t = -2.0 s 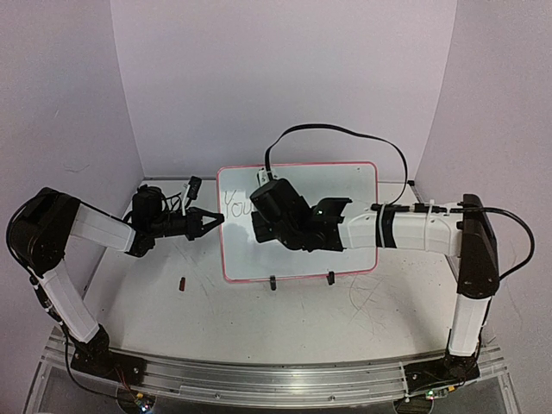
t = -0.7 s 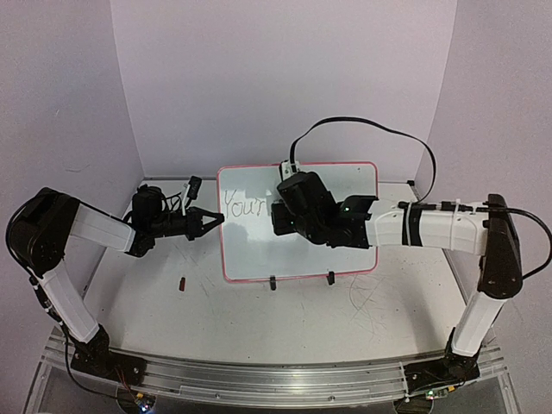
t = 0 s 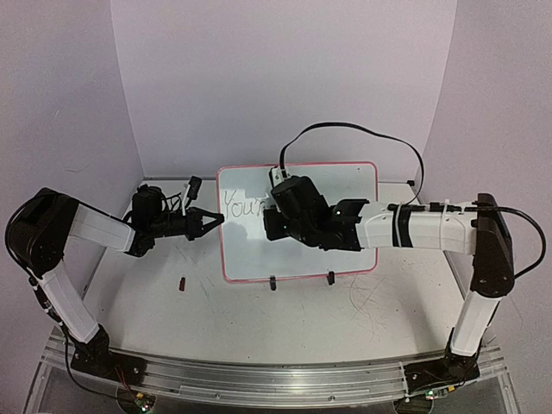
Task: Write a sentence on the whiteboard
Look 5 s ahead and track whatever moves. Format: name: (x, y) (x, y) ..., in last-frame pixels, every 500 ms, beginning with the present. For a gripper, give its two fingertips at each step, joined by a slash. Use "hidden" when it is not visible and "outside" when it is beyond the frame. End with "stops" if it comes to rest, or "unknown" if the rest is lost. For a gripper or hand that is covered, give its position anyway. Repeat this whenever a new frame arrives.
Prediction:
whiteboard marker: (271, 214) (272, 213) (273, 212) (273, 211) (271, 211) (273, 213) (277, 214) (286, 210) (301, 200) (290, 214) (289, 212)
robot's right gripper: (273, 213)/(275, 213) (275, 212)/(278, 212) (278, 210)/(280, 210) (277, 208)/(279, 208) (274, 209)/(276, 209) (273, 213)/(275, 213) (276, 219)/(278, 218) (292, 194)/(295, 193) (296, 201)/(299, 200) (288, 212)/(291, 211) (285, 207)/(287, 206)

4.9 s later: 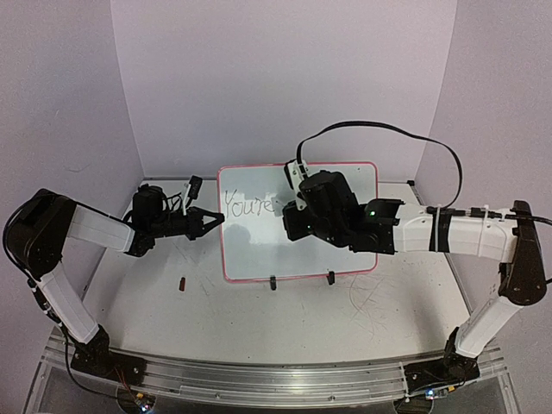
whiteboard marker: (289, 211) (288, 213) (287, 213) (290, 214) (294, 216) (299, 216) (301, 212) (300, 210) (298, 210) stops
robot's right gripper: (287, 209)/(289, 208) (285, 209)/(287, 209) (285, 210)/(287, 209) (287, 212)/(290, 211) (291, 213)/(293, 212) (301, 215)/(303, 214) (303, 210)/(305, 210) (303, 206)/(306, 206) (301, 205)/(303, 205) (295, 206)/(297, 206) (295, 213)/(298, 212)

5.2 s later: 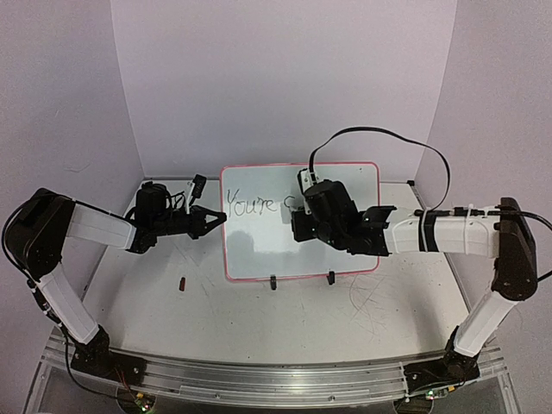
whiteboard marker: (298, 215) (299, 214) (300, 209) (300, 206) (301, 213) (299, 225) (293, 232) (297, 219) (315, 207) (311, 209) (309, 206)
robot's right gripper: (298, 214)/(301, 214) (302, 212)/(304, 212) (303, 206)/(306, 206) (302, 203)/(305, 202) (303, 211)/(305, 210) (300, 223)/(303, 223) (294, 232)/(296, 231) (294, 222)/(296, 222) (311, 208)/(313, 208) stops

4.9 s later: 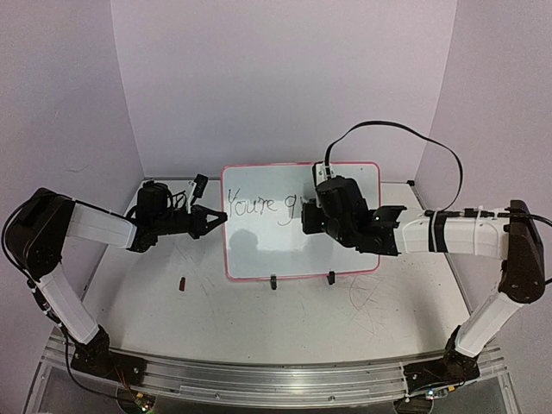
whiteboard marker: (309, 207) (308, 205) (307, 207) (308, 210) (311, 213) (313, 213) (312, 211) (309, 208) (306, 205) (320, 200) (322, 195)
robot's right gripper: (309, 206)/(311, 206) (308, 204)/(310, 204) (306, 205)/(309, 205) (307, 210)/(309, 210) (312, 214)/(314, 214) (315, 212)/(317, 212) (315, 208)/(317, 208) (311, 204)/(313, 204) (307, 203)/(309, 203) (323, 197)/(325, 197) (321, 193)/(323, 193)

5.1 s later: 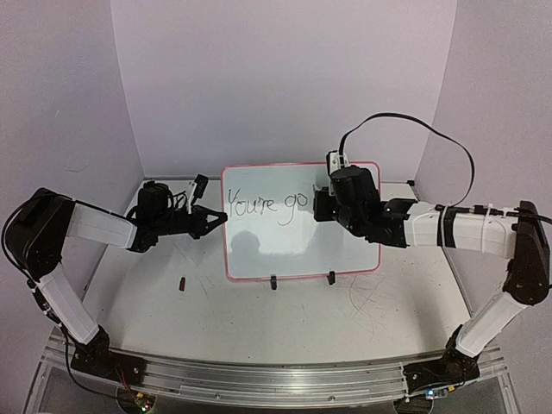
whiteboard marker: (322, 194) (320, 196) (319, 198) (319, 207) (321, 213) (320, 203) (316, 201) (317, 201) (324, 201) (346, 190) (340, 202)
robot's right gripper: (321, 194)/(323, 194) (320, 194)/(323, 194) (319, 198)/(321, 198) (317, 208)/(319, 208) (322, 214)/(324, 214) (316, 203)/(318, 203) (314, 199)/(316, 199) (314, 200)/(317, 200) (319, 199)/(321, 199) (344, 188)/(346, 188) (336, 204)/(338, 204)

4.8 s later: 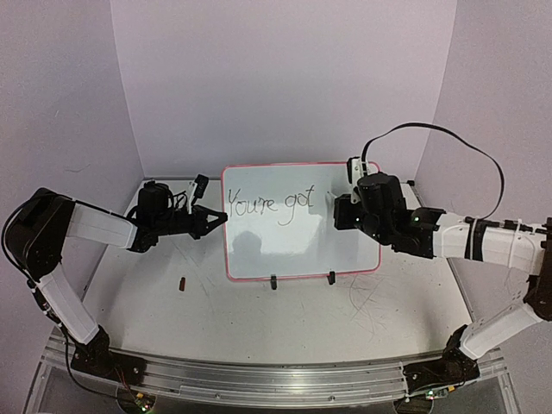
robot's right gripper: (338, 201)/(340, 201) (336, 204)/(338, 204) (336, 199)/(338, 199) (338, 197)/(340, 197) (338, 199)/(340, 199) (336, 201)/(338, 201) (333, 210)/(335, 210) (342, 214)/(344, 214) (332, 206)/(334, 206) (332, 203)/(334, 203) (340, 201)/(343, 201)

